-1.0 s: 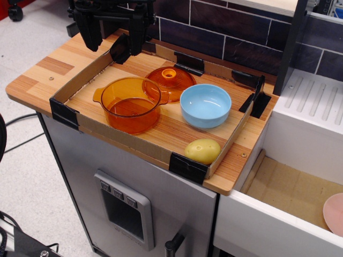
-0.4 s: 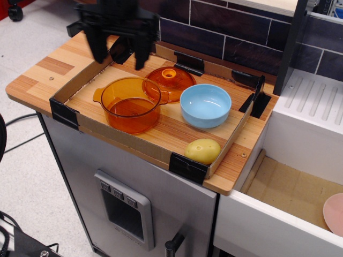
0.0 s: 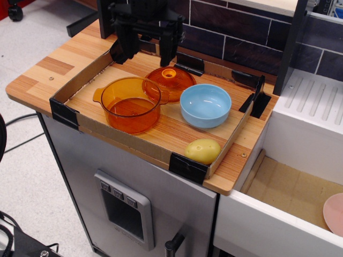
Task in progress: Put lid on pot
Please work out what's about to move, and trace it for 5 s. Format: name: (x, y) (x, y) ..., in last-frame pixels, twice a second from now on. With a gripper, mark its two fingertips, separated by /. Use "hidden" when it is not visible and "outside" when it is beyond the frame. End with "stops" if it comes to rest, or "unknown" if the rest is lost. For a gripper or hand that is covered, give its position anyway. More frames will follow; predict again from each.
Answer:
orange transparent lid: (169, 84) (169, 84) (169, 84) (169, 84) (169, 84) (172, 74) (174, 64) (171, 61) (152, 57) (138, 78) (134, 96)
black robot gripper: (129, 57)/(165, 65) (148, 53)/(178, 61) (152, 55)/(181, 63) (153, 66)/(181, 74) (159, 74)/(182, 82) (161, 65)/(181, 71) (164, 55)/(180, 59) (161, 52)/(177, 56) (139, 47)/(156, 52) (126, 69)/(141, 75) (123, 86)/(138, 93)

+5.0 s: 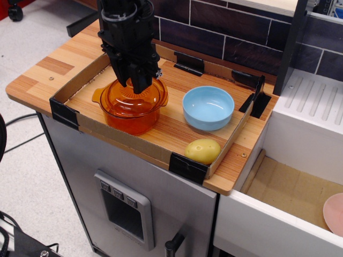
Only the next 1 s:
black robot gripper: (123, 86)/(138, 93) (122, 84)/(139, 91) (119, 60)/(150, 69)

